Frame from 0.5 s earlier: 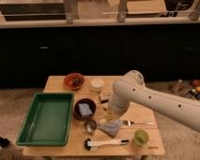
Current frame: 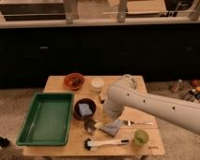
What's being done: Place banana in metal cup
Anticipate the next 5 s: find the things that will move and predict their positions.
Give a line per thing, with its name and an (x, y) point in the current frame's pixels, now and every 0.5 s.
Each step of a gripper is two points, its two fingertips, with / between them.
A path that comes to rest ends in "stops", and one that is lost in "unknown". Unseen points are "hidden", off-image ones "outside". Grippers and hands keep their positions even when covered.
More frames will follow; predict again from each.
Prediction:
pale yellow banana: (100, 125) (98, 125) (97, 126) (96, 126) (94, 126) (93, 127) (91, 127) (89, 128) (87, 129) (84, 130) (83, 131)
robot's right gripper: (108, 122)/(107, 121) (104, 124)/(103, 122) (103, 124)/(102, 123) (102, 125)/(101, 123) (100, 125)/(99, 124) (101, 127)/(98, 123) (101, 127)/(98, 123) (97, 125)/(95, 123) (94, 126)/(93, 125) (91, 127)/(90, 126) (88, 128)/(87, 127)

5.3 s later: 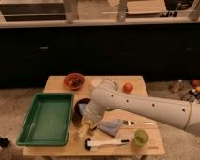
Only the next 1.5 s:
robot's right gripper: (88, 128)/(87, 127) (88, 128)/(86, 127) (89, 128)/(87, 127) (95, 130)/(82, 123)

